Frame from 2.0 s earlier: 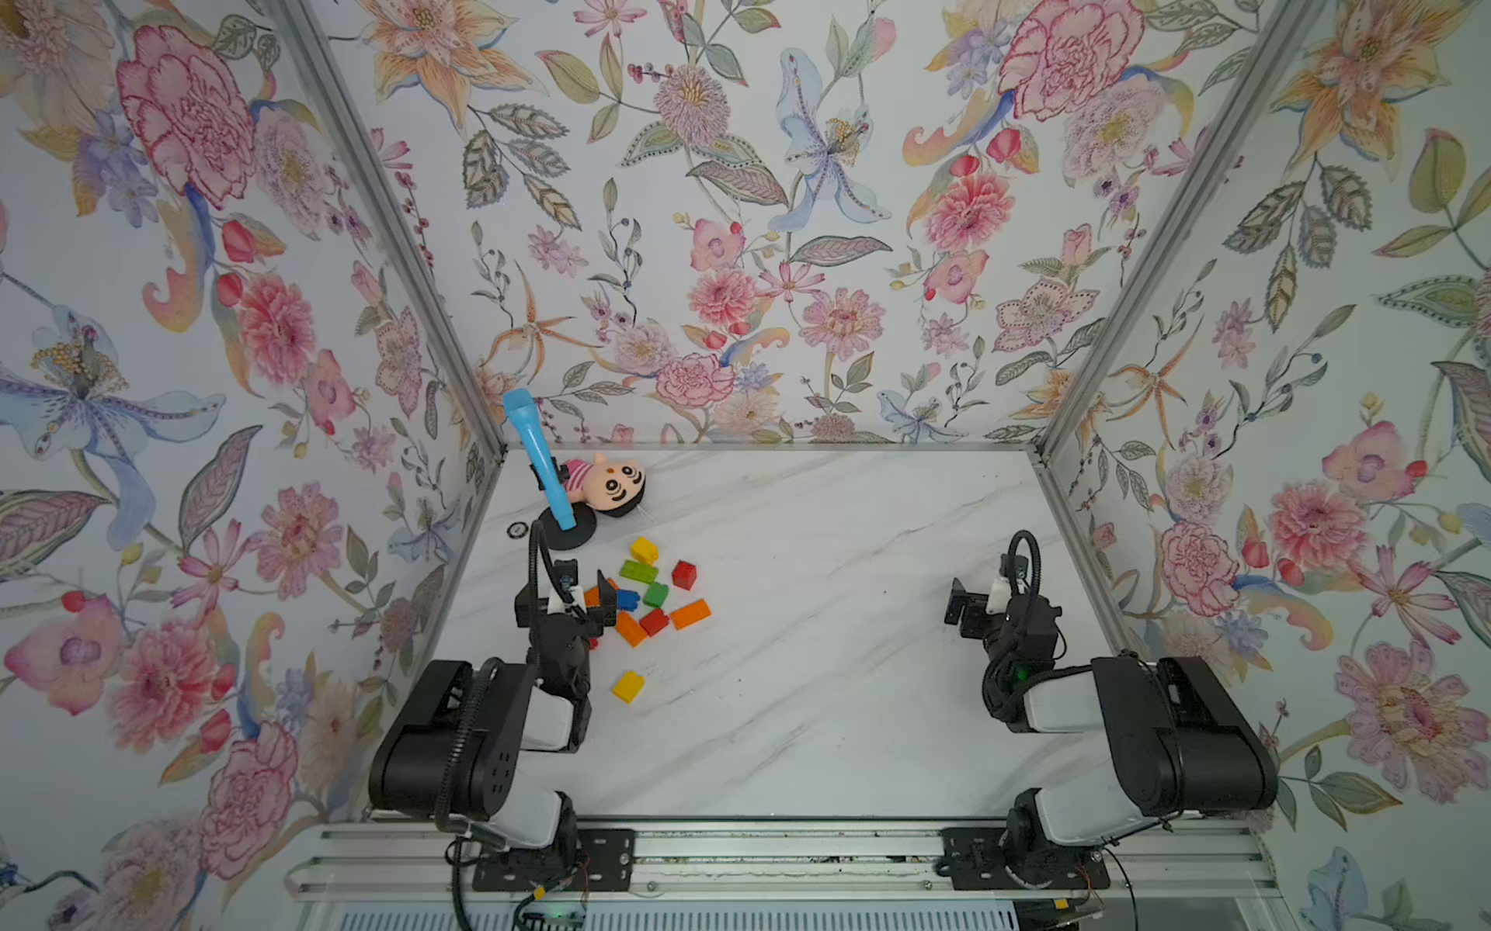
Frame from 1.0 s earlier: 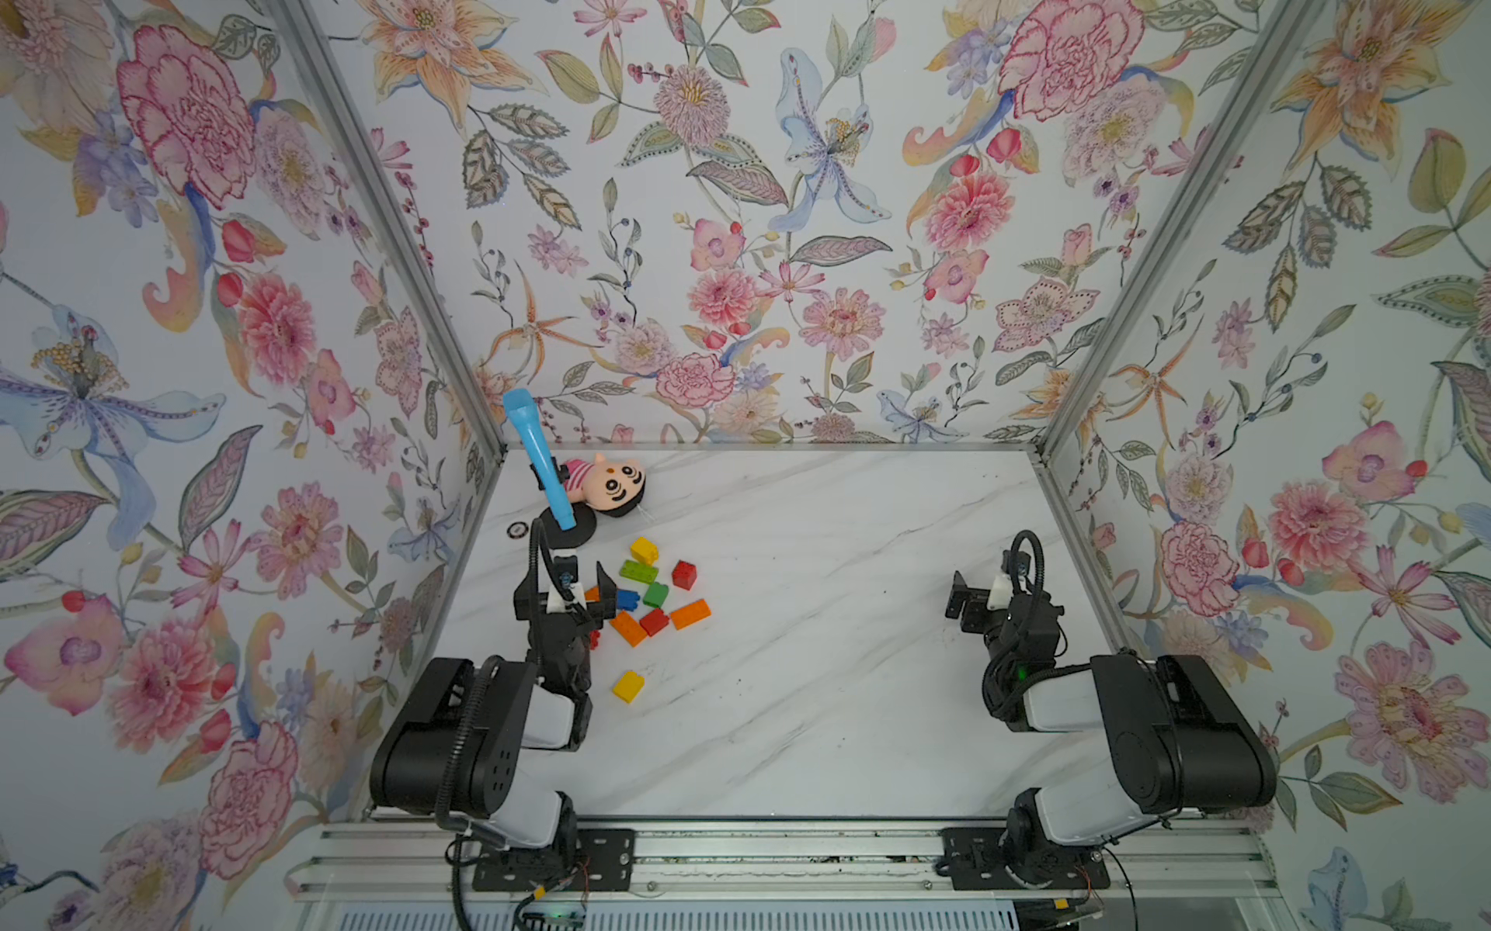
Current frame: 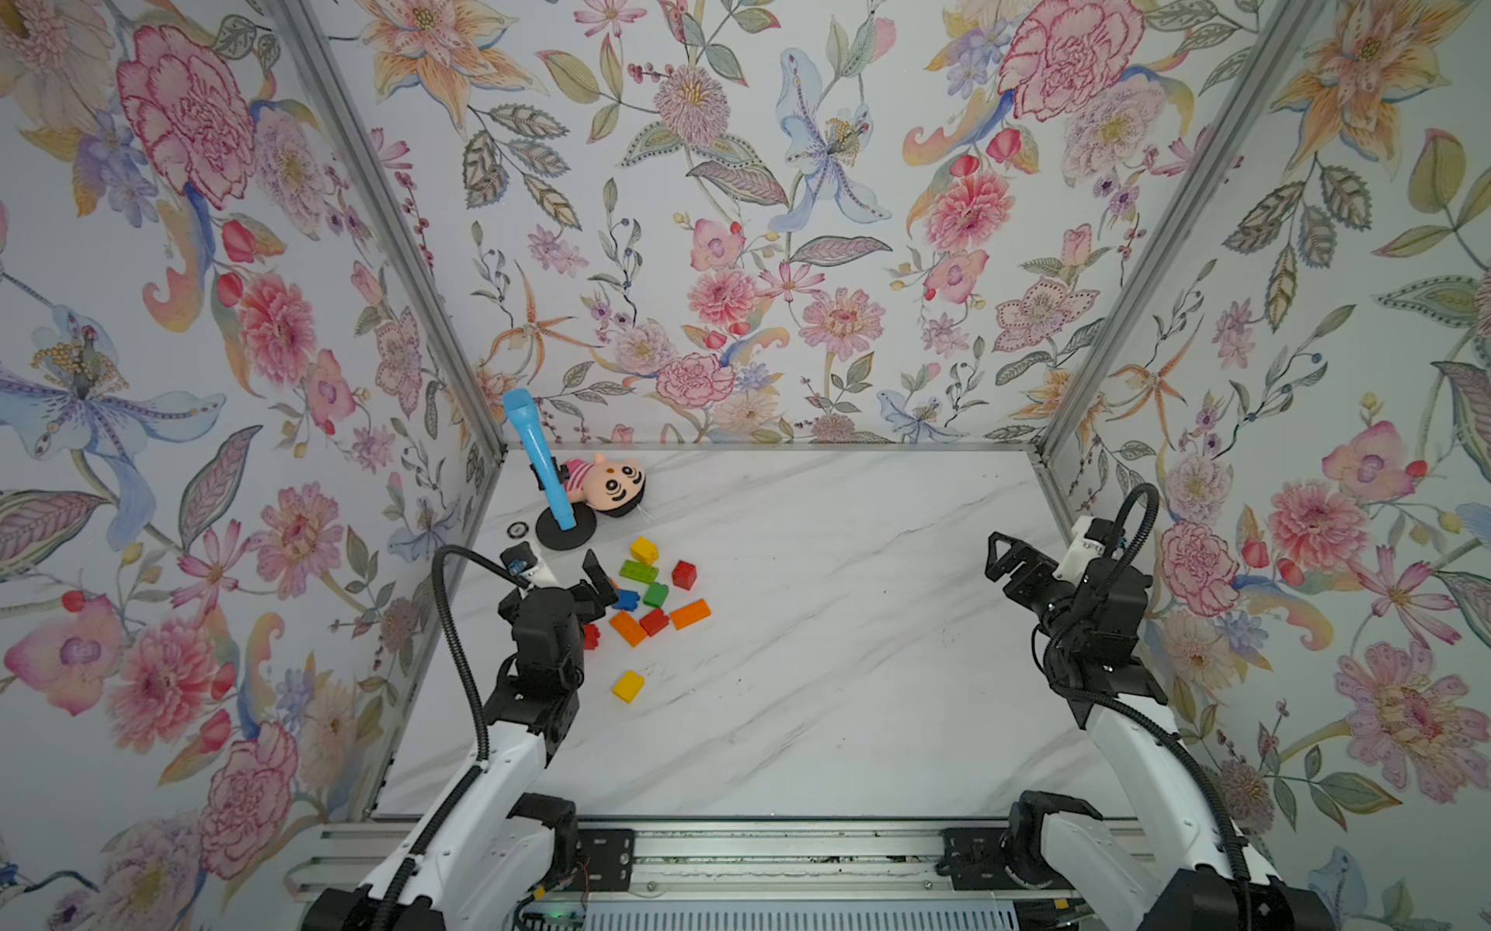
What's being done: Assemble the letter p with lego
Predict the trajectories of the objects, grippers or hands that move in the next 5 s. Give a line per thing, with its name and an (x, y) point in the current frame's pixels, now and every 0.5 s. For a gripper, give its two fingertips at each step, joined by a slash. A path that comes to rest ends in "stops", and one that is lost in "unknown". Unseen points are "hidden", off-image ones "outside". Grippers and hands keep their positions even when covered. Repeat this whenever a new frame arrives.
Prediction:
long orange lego brick: (690, 614) hidden hidden hidden hidden hidden hidden hidden (825, 610) stops
robot's left gripper: (532, 579)/(593, 554) (656, 598)/(715, 596) (672, 615)/(729, 613) (671, 611)/(725, 604) (698, 602)/(752, 601) (759, 592)/(813, 596) (805, 600)/(860, 610) (781, 622)/(837, 633) (648, 605)/(708, 596) (613, 609)/(673, 593) (611, 613)/(671, 598)
robot's right gripper: (993, 536)/(1038, 563) (941, 577)/(988, 600) (943, 579)/(990, 603) (943, 585)/(990, 609) (943, 586)/(990, 610) (945, 587)/(993, 611) (949, 588)/(997, 613) (925, 598)/(974, 618) (834, 619)/(887, 612) (833, 634)/(883, 618) (847, 623)/(898, 609)

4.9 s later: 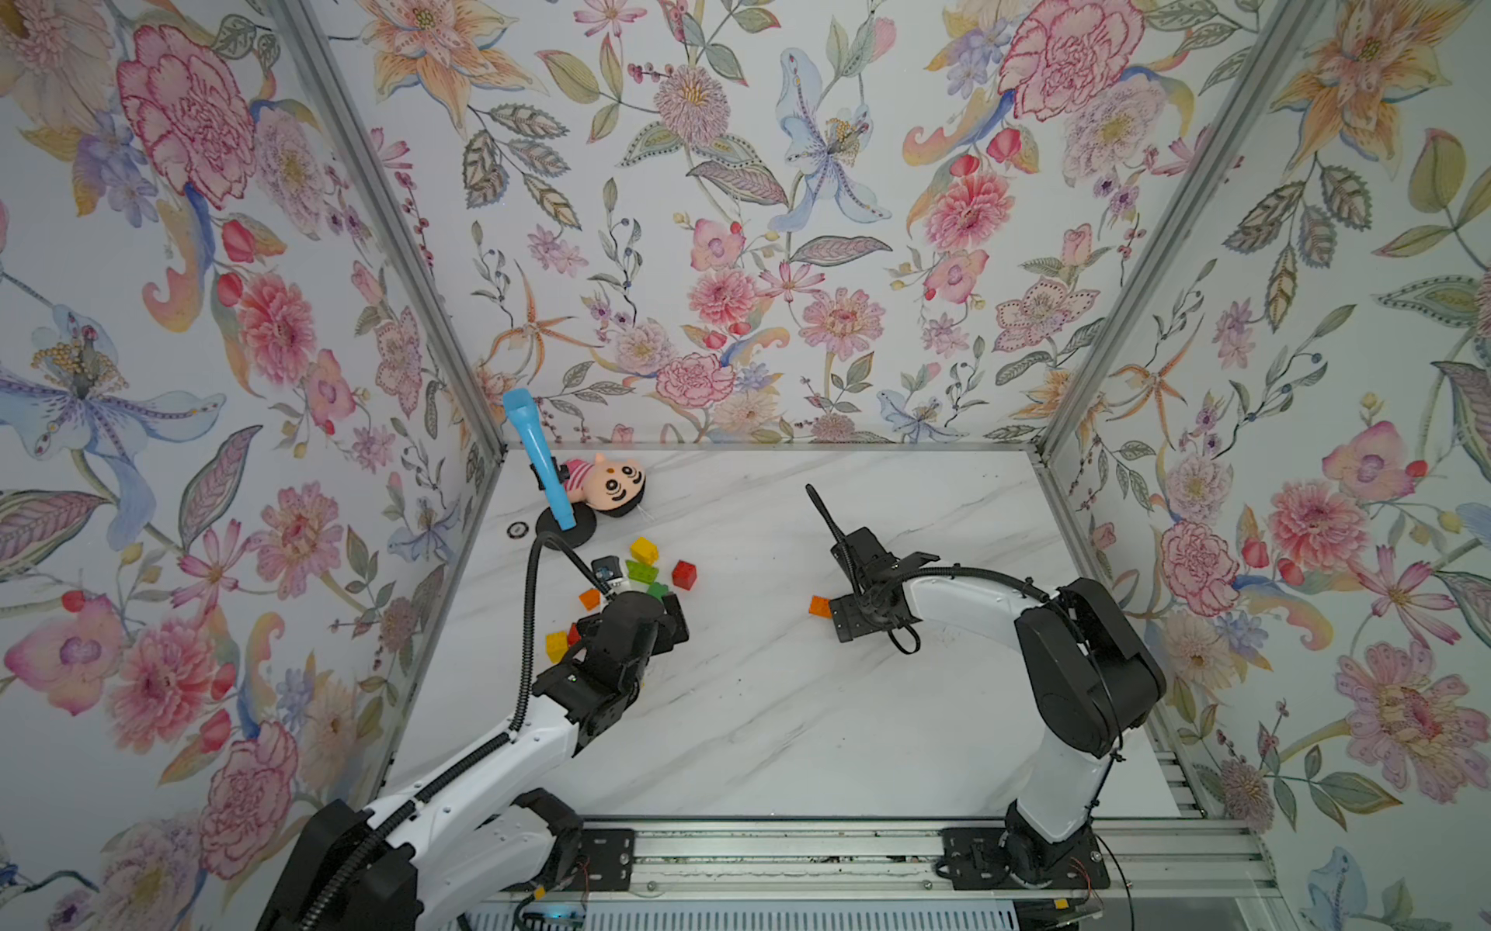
small yellow lego brick: hidden hidden hidden hidden hidden hidden hidden hidden (759, 632) (803, 624) (824, 621)
robot's left gripper: (611, 612)/(671, 597) (611, 632)/(672, 622) (593, 687)/(653, 677) (600, 690)/(647, 684) (599, 688)/(636, 680) (611, 695)/(646, 689) (635, 690)/(660, 687) (655, 682)/(676, 682) (764, 632)/(782, 643) (813, 615)/(830, 631) (817, 615)/(834, 632)
robot's right gripper: (846, 625)/(896, 610) (843, 621)/(894, 609) (844, 600)/(897, 590) (860, 600)/(914, 593) (858, 599)/(911, 592) (854, 596)/(907, 590) (854, 597)/(907, 590) (860, 595)/(911, 596) (843, 592)/(878, 600) (825, 607)/(847, 612) (824, 619)/(834, 620)

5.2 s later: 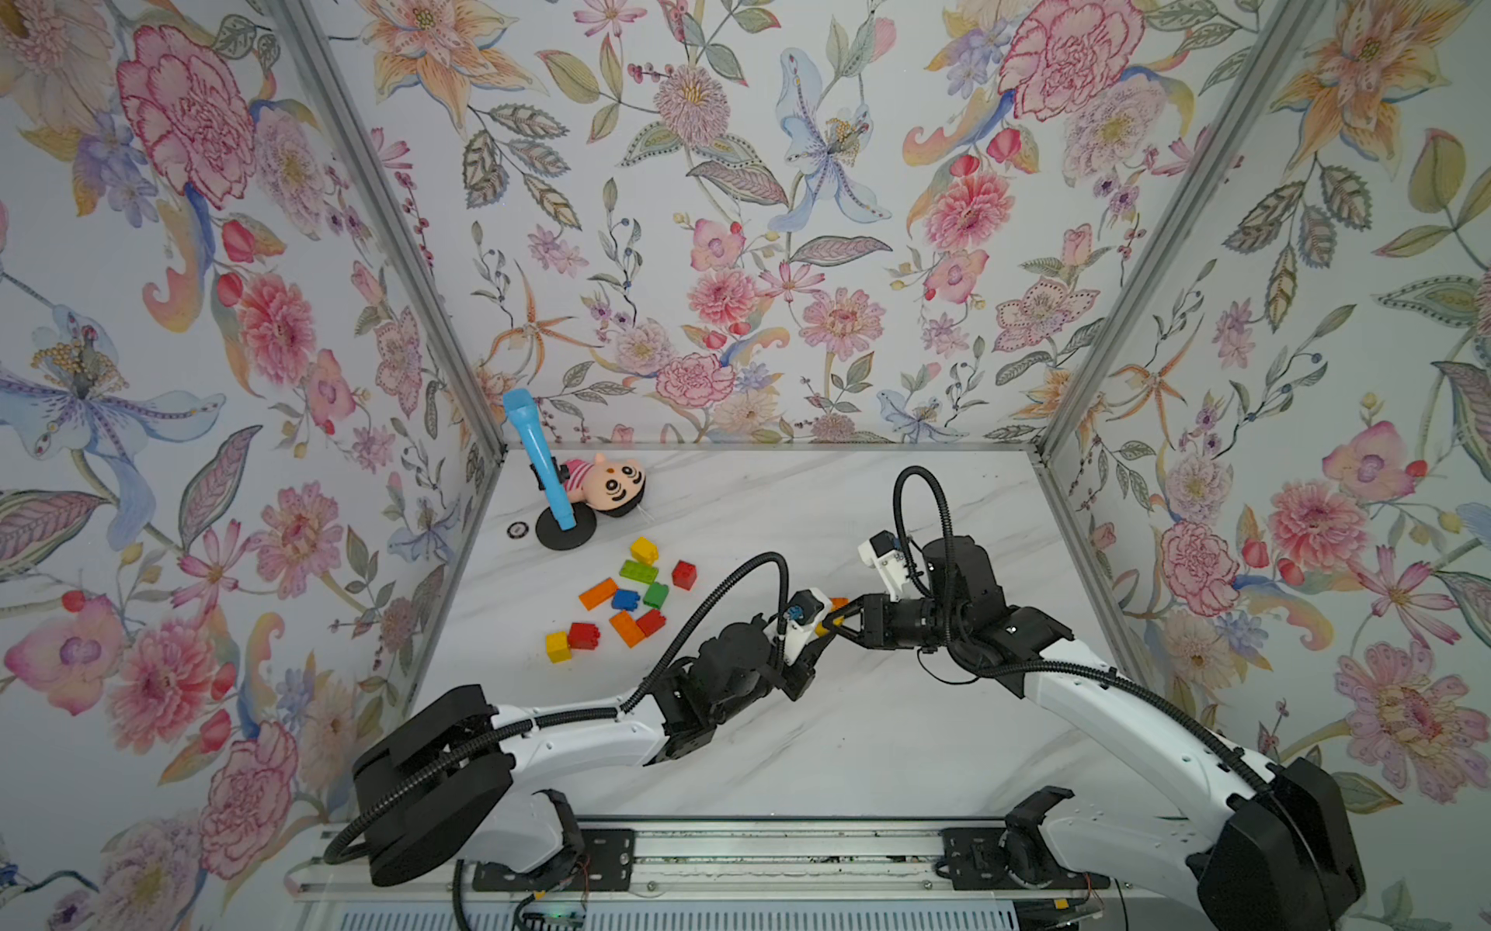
small yellow lego brick: (827, 621) (841, 608) (862, 589) hidden hidden hidden hidden hidden hidden hidden hidden
robot's left gripper: (819, 617)/(836, 634) (800, 610)/(834, 644) (655, 584)/(712, 593) (607, 606)/(671, 610) (606, 612)/(670, 617) (607, 612)/(670, 616) (607, 612)/(670, 616) (606, 611)/(670, 616) (606, 611)/(670, 616) (607, 612)/(671, 617) (708, 595)/(746, 601)
robot's right gripper: (824, 621)/(831, 622) (828, 616)/(834, 616) (862, 598)/(871, 598) (851, 596)/(860, 596) (842, 598)/(851, 598) (841, 595)/(849, 595) (841, 597)/(850, 597) (841, 599)/(850, 600) (845, 606)/(854, 607) (846, 607)/(855, 609) (857, 615)/(866, 617)

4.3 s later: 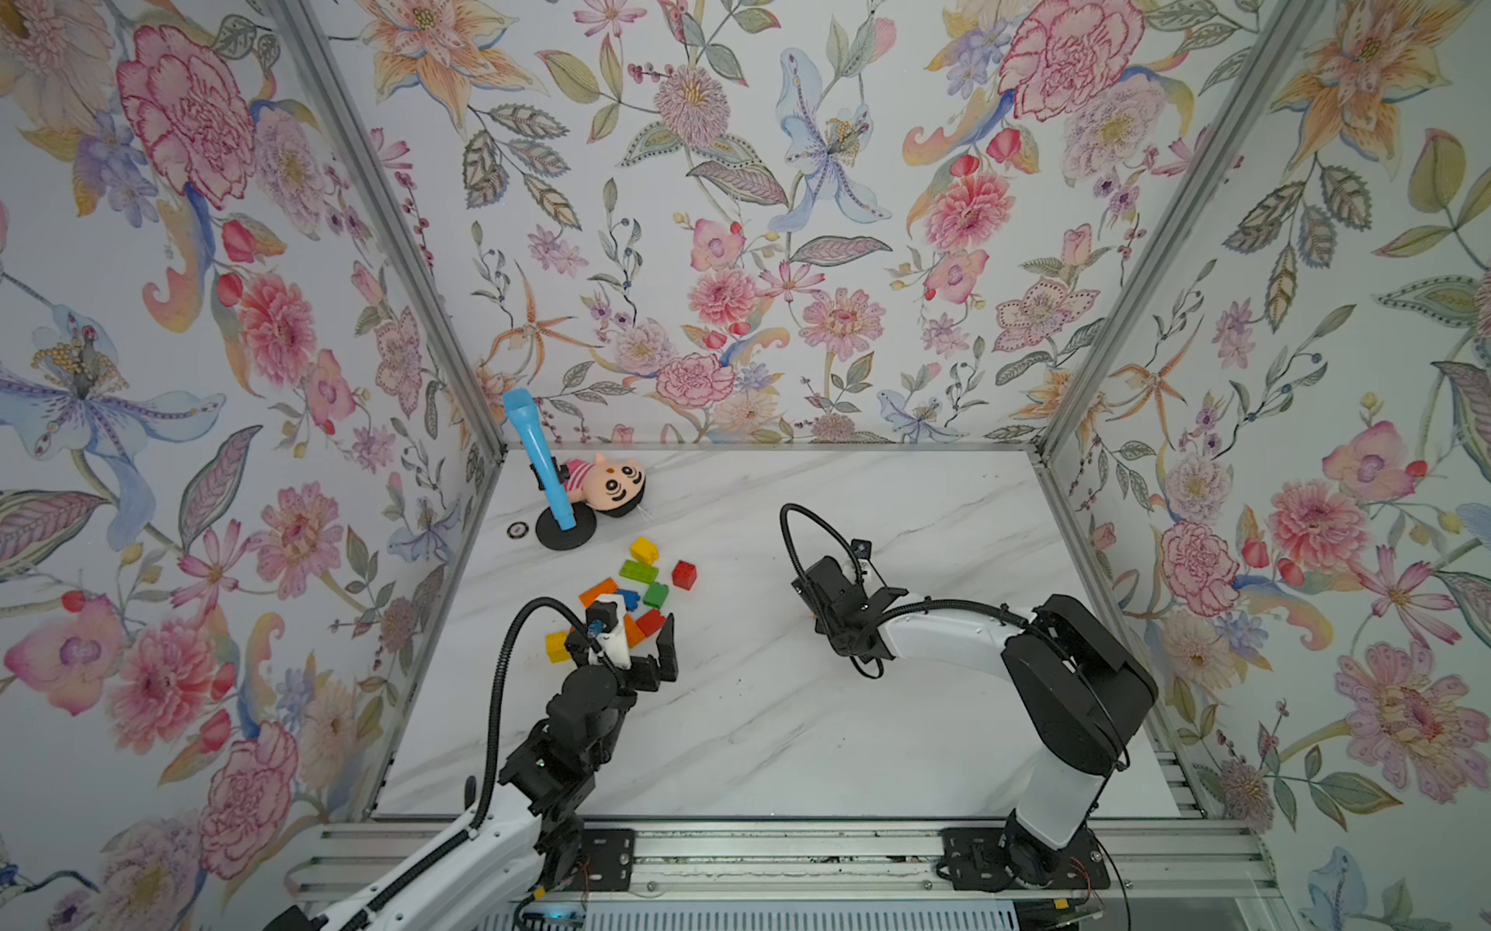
robot's left gripper: (607, 612)/(670, 617) (648, 612)/(700, 620) (776, 587)/(802, 591) (816, 601)/(835, 604) (822, 613)/(838, 615) (821, 613)/(837, 614) (823, 615)/(838, 616) (823, 617)/(837, 617) (823, 621)/(835, 621) (818, 626)/(829, 626) (803, 625)/(814, 624)

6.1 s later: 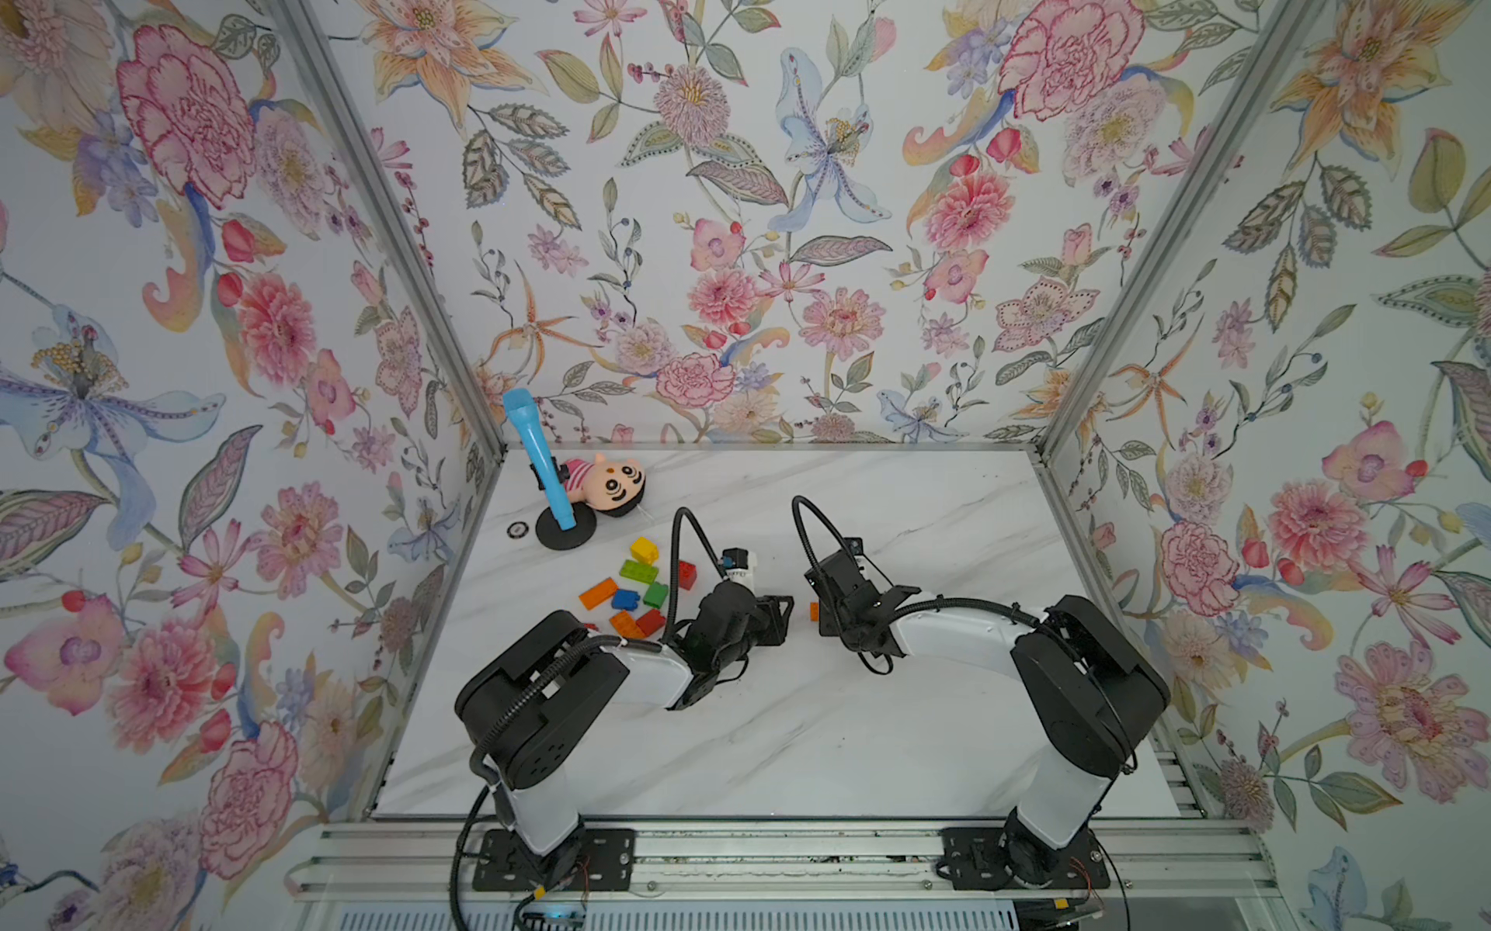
small red lego brick: (652, 621) (652, 621) hidden hidden hidden hidden hidden hidden hidden (797, 617) (807, 606)
robot's left gripper: (774, 601)/(791, 600) (750, 597)/(772, 596) (668, 590)/(708, 588) (633, 587)/(677, 587) (640, 605)/(683, 606) (665, 626)/(704, 631) (675, 624)/(702, 627) (684, 631)/(703, 634) (758, 609)/(776, 620) (794, 611)/(810, 627) (802, 617)/(818, 634)
robot's right gripper: (840, 608)/(849, 608) (835, 629)/(856, 628) (831, 612)/(871, 607) (857, 600)/(904, 599) (873, 596)/(920, 598) (866, 600)/(913, 602) (857, 599)/(904, 600) (853, 601)/(899, 604) (829, 602)/(865, 607) (811, 614)/(831, 618) (804, 622)/(814, 623)

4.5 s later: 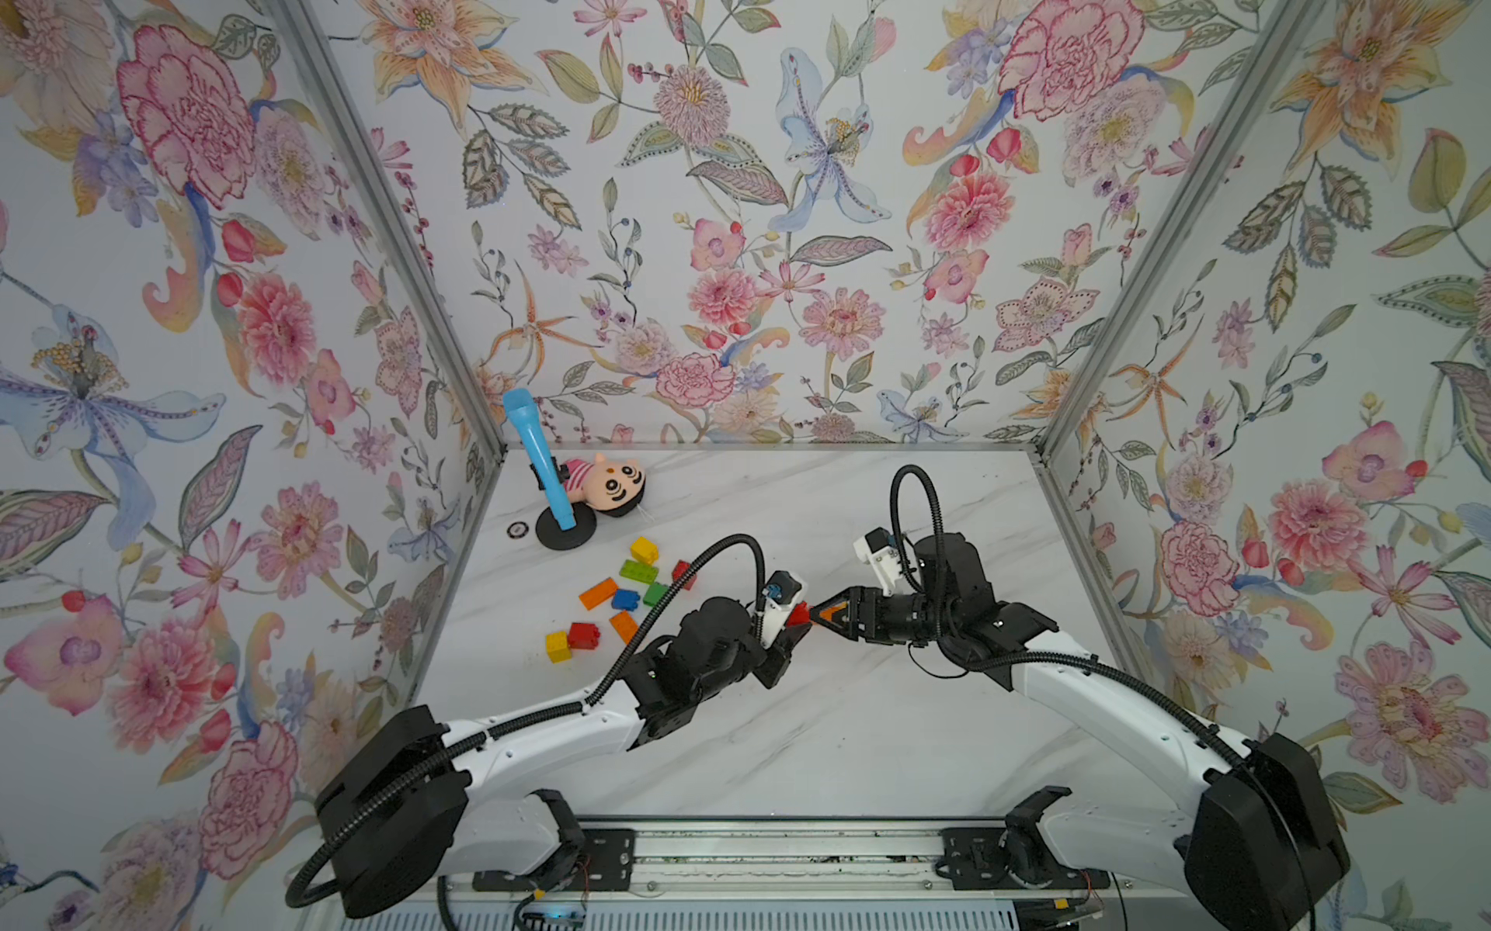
small red lego brick: (797, 617) (807, 606) (818, 596) hidden hidden hidden hidden hidden hidden hidden hidden
robot's left gripper: (794, 611)/(810, 627) (802, 617)/(818, 634) (744, 598)/(787, 627) (641, 593)/(697, 597) (624, 597)/(685, 601) stops

